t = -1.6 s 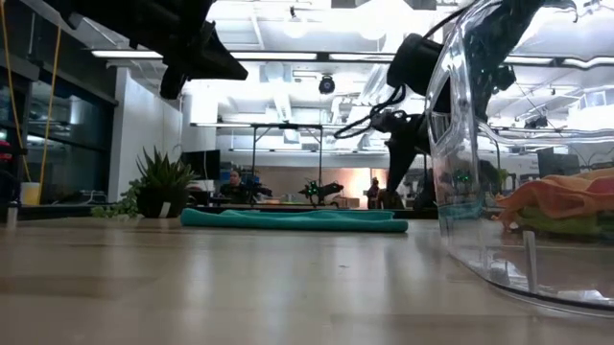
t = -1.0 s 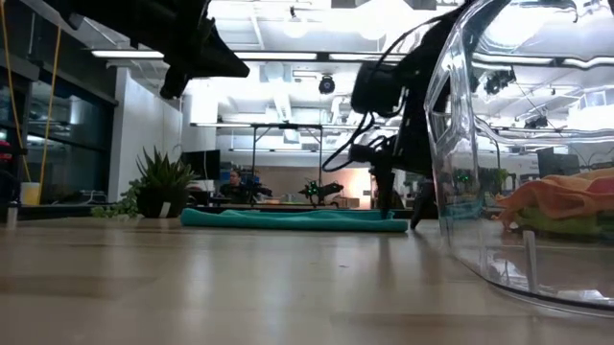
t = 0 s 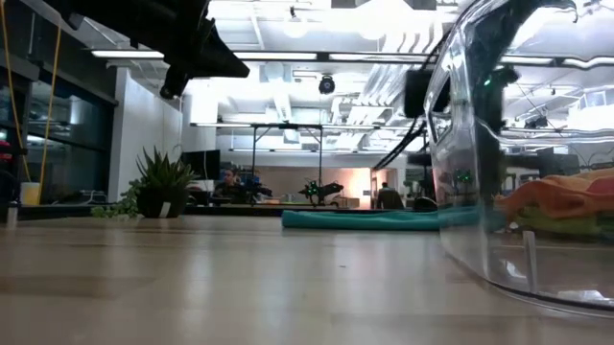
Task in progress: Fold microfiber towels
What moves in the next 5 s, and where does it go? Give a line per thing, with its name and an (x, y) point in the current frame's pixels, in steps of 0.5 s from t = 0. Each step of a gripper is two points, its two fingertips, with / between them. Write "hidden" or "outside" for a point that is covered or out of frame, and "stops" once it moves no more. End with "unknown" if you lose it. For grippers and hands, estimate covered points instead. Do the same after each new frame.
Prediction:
teal microfiber towel: (393, 219) (387, 215) (381, 211) (374, 206) (367, 210) (362, 218) (359, 218) (353, 218) (347, 218) (383, 209) (458, 192)
robot's right gripper: (467, 218)/(467, 218) (436, 184)/(436, 184) (378, 185)/(378, 185) (356, 185)/(356, 185) (329, 166)/(343, 176) (344, 142)/(366, 157) (398, 201)/(422, 212) (381, 218)/(405, 230) (378, 216)/(397, 227) (387, 193)/(387, 193) (483, 146)/(483, 146)

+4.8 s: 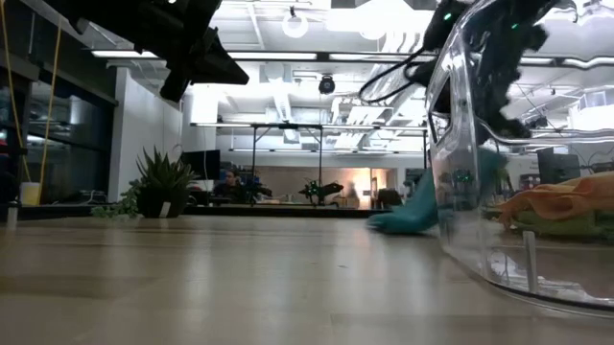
teal microfiber towel: (439, 196) (486, 187) (533, 179) (569, 175) (563, 182) stops
robot's left gripper: (248, 81)/(248, 81) (248, 82)/(248, 82) (248, 83)/(248, 83) (248, 83)/(248, 83) (248, 83)/(248, 83) (250, 80)/(250, 80) (163, 56)/(155, 35) outside outside outside outside
robot's right gripper: (444, 161)/(444, 161) (543, 133)/(543, 133) outside outside (597, 108)/outside (401, 29)/(409, 54) (348, 37)/(353, 62) (350, 48)/(356, 71) (352, 58)/(359, 79) stops

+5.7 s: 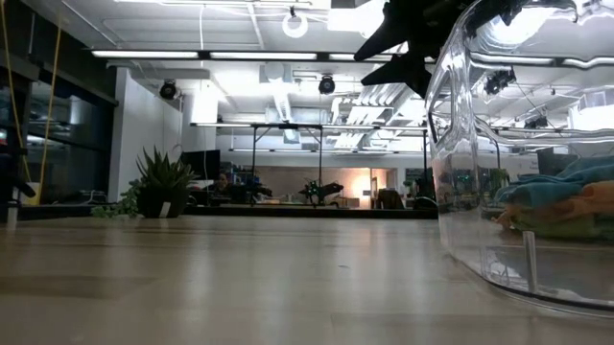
yellow microfiber towel: hidden (38, 134) (286, 129) (259, 180) (261, 174) (240, 193) (236, 197) (238, 194) (246, 182) (252, 166) (247, 164)
robot's left gripper: outside (122, 51)/(122, 51) (264, 7)/(264, 7) (236, 97)/(236, 97) (234, 85)/(234, 85) (197, 128)/(197, 128) (206, 126)/(206, 126) (214, 121)/(214, 121) (234, 89)/(234, 89) (233, 59)/(233, 59) (234, 56)/(234, 56)
robot's right gripper: (355, 62)/(362, 83) (355, 61)/(361, 82) (353, 58)/(359, 79) (354, 61)/(360, 82) (348, 129)/(358, 145) (339, 130)/(349, 145) (344, 166)/(357, 176) (265, 161)/(266, 162) (226, 144)/(226, 144) (242, 147)/(242, 147) (273, 142)/(273, 142)

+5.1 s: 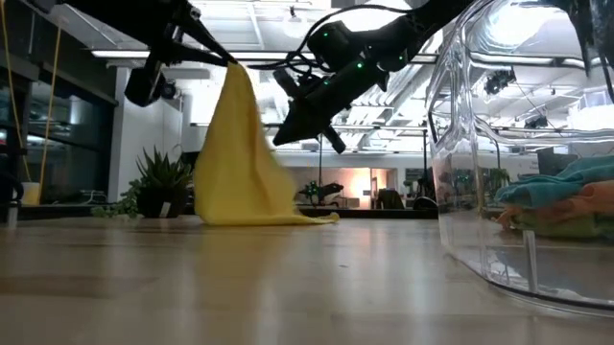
yellow microfiber towel: (246, 165) (239, 173) (237, 174) (237, 173) (237, 173) (237, 172) (259, 155) (266, 144) (263, 143) (256, 159) (229, 190)
robot's left gripper: (237, 65)/(237, 64) (253, 83)/(253, 83) (246, 80)/(246, 80) (249, 77)/(249, 77) (249, 77)/(249, 77) (250, 75)/(250, 75) (265, 33)/(265, 33) (267, 23)/(267, 23) (268, 18)/(268, 18) (255, 36)/(255, 36) (179, 116)/(179, 116)
robot's right gripper: (274, 142)/(274, 142) (290, 155)/(290, 155) (327, 171)/(327, 171) (292, 186)/(294, 188) (282, 206)/(294, 206) (277, 199)/(291, 194) (286, 201)/(301, 194) (288, 208)/(305, 204) (291, 206)/(293, 205) (305, 171)/(305, 171) (307, 171)/(307, 171)

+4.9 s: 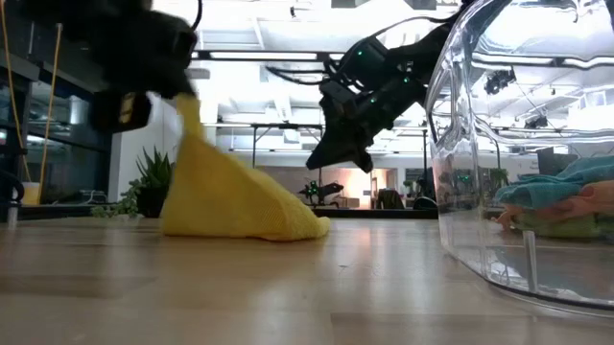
yellow microfiber towel: (230, 188) (226, 199) (226, 199) (228, 199) (231, 199) (229, 200) (229, 200) (229, 201) (228, 201) (237, 195) (269, 172)
robot's left gripper: (199, 97)/(199, 97) (170, 130)/(170, 130) (171, 130)/(171, 130) (173, 130)/(173, 130) (171, 132)/(171, 132) (171, 132)/(171, 132) (172, 132)/(172, 132) (175, 131)/(175, 131) (175, 130)/(175, 130) (180, 126)/(180, 126) (210, 78)/(210, 78)
robot's right gripper: (309, 166)/(309, 166) (276, 184)/(283, 198) (285, 204)/(283, 209) (283, 226)/(282, 225) (282, 223)/(283, 223) (282, 222)/(284, 223) (290, 216)/(292, 219) (282, 219)/(284, 222) (284, 219)/(285, 221) (283, 194)/(283, 194) (310, 104)/(310, 104)

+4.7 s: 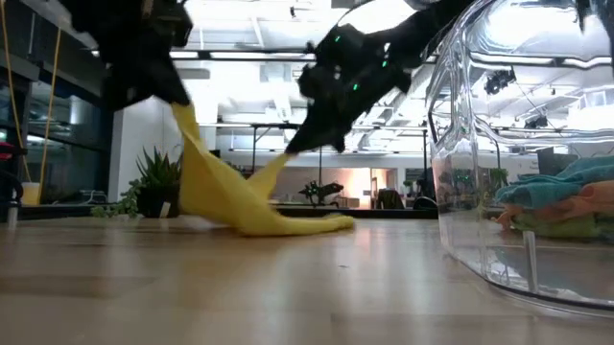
yellow microfiber towel: (242, 192) (288, 158) (296, 133) (297, 153) (301, 171) (290, 182) (274, 192) (259, 202) stops
clear plastic container: (537, 153) (537, 153) (537, 153) (537, 153) (537, 153) (537, 153) (537, 153) (537, 153) (541, 153) (558, 153) (585, 151)
robot's left gripper: (187, 108)/(187, 108) (219, 66)/(219, 66) (224, 68)/(224, 68) (222, 95)/(222, 95) (207, 127)/(207, 127) (174, 143)/(174, 143) (168, 145)/(168, 145) (175, 148)/(175, 148) stops
robot's right gripper: (288, 156)/(288, 156) (334, 84)/(334, 84) (366, 58)/(366, 58) (373, 82)/(373, 82) (401, 115)/(401, 115) (425, 140)/(425, 140) (419, 135)/(419, 135) (380, 114)/(381, 125) (383, 178)/(379, 189) (391, 191)/(391, 200) (408, 191)/(401, 200)

